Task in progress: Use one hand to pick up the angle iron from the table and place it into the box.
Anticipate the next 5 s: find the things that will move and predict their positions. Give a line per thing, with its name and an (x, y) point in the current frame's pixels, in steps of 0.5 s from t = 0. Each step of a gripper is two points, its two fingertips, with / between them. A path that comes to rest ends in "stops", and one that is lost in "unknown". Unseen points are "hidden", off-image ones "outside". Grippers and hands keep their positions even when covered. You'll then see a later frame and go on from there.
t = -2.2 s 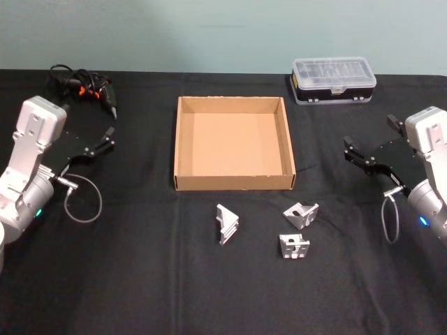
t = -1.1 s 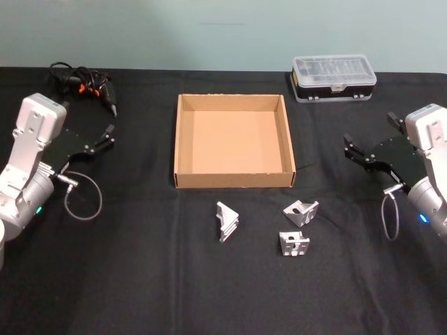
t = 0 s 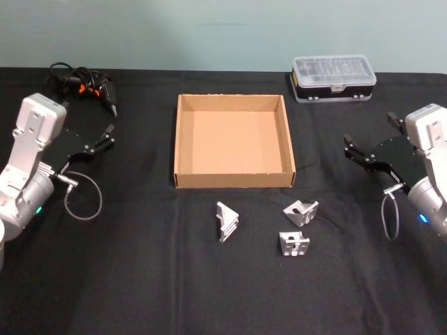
robot's right gripper: (348, 140)/(389, 118) (348, 136)/(389, 115) (340, 143)/(381, 122) (326, 185)/(360, 162) (314, 205)/(347, 178) (307, 208)/(339, 180) (302, 213)/(333, 186) (297, 215)/(328, 190) (290, 216)/(321, 190) (288, 216)/(319, 191) (293, 211)/(314, 194)

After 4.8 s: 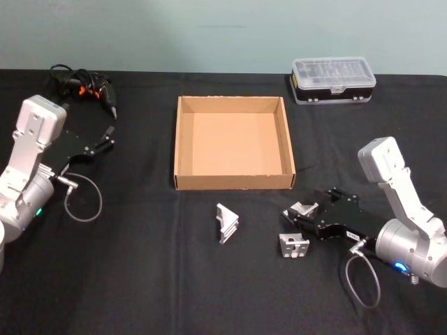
silver angle bracket: (301, 214) (305, 211) (307, 195) (307, 142) (289, 114) (265, 114) (249, 121) (243, 128) (242, 131) stops
robot's right gripper: (291, 213)/(316, 192) (297, 208)/(311, 197) (299, 193)/(313, 181) (302, 134)/(318, 123) (279, 101)/(294, 90) (254, 110)/(268, 99) (238, 116)/(251, 105) (234, 125)/(246, 115) (229, 128)/(252, 110) (229, 128)/(257, 105) (243, 116)/(273, 91)

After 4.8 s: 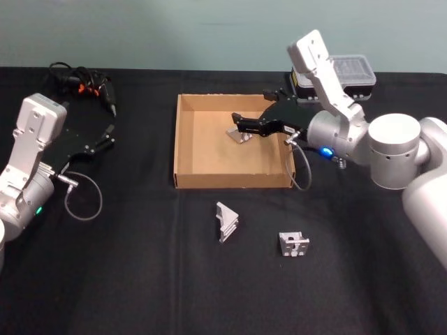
robot's right gripper: (235, 119)/(265, 95) (262, 119)/(292, 93) (289, 141)/(316, 111) (312, 201)/(325, 158) (307, 249)/(313, 202) (300, 269)/(304, 222) (292, 265)/(298, 221) (287, 266)/(293, 223) (287, 261)/(292, 228) (289, 250)/(291, 237) (292, 245)/(292, 242)

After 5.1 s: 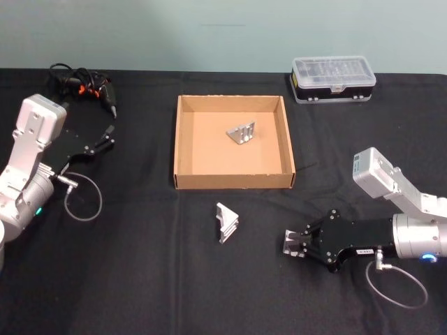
silver angle bracket: (295, 244) (296, 240) (295, 231) (293, 207) (291, 183) (283, 160) (272, 140) (263, 140) (257, 141) (256, 145) (255, 149)
robot's right gripper: (292, 245)/(292, 242) (292, 242)/(293, 238) (291, 231)/(292, 227) (290, 211)/(291, 207) (289, 180)/(290, 177) (280, 157)/(281, 154) (269, 132)/(270, 130) (257, 130)/(258, 128) (250, 139)/(252, 137) (250, 145)/(252, 143) (250, 144)/(251, 142)

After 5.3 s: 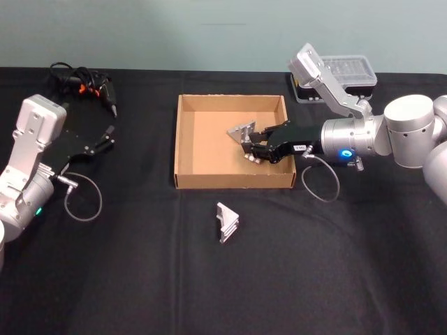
silver angle bracket: (227, 223) (227, 223) (227, 223) (227, 223) (227, 223) (227, 223) (227, 223) (227, 223) (225, 223) (221, 181) (218, 136)
robot's right gripper: (247, 147)/(251, 140) (241, 154)/(255, 134) (241, 151)/(260, 123) (246, 187)/(261, 153) (235, 225)/(248, 189) (220, 237)/(233, 199) (216, 243)/(229, 205) (215, 243)/(228, 208) (217, 235)/(225, 214) (216, 220)/(224, 199) (210, 143)/(221, 124)

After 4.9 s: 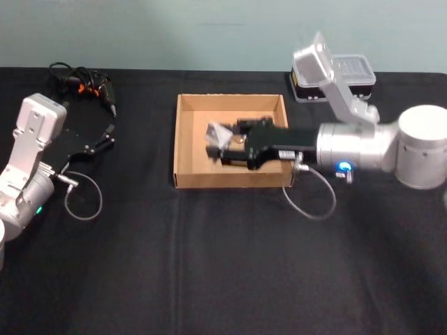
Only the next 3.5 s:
silver angle bracket: (219, 140) (216, 117) (212, 134) (212, 142) (212, 150) stops
robot's right gripper: (210, 157)/(219, 137) (207, 129)/(219, 112) (202, 143)/(214, 128) (200, 146)/(212, 130) (196, 151)/(216, 125) (220, 130)/(242, 99) (264, 147)/(289, 116) (263, 144)/(288, 113)

